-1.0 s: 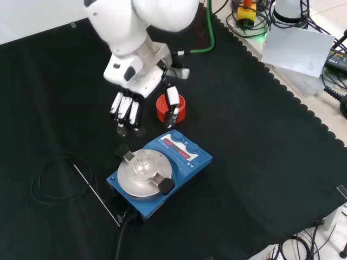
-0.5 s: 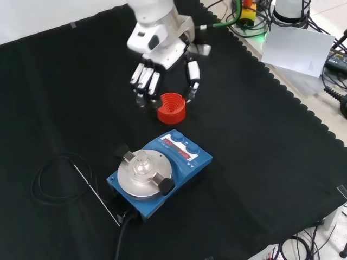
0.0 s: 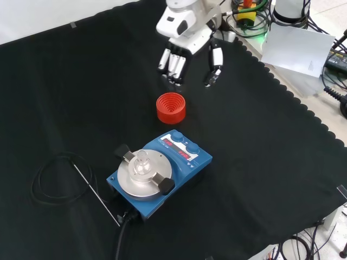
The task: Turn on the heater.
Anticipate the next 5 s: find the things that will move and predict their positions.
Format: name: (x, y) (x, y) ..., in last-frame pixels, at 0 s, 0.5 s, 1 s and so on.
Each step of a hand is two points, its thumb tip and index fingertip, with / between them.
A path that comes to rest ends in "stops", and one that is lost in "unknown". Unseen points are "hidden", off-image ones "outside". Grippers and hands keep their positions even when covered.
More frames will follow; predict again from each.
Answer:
white and black five-fingered robot hand: (207, 86)/(179, 89) (211, 84)/(189, 91) (213, 90)/(192, 103) (213, 101)/(191, 121) (216, 107)/(195, 130) (216, 112)/(195, 136) (215, 116)/(195, 140) (214, 118)/(195, 143) (213, 120)/(194, 145) (210, 120)/(192, 145) (209, 121)/(191, 146)

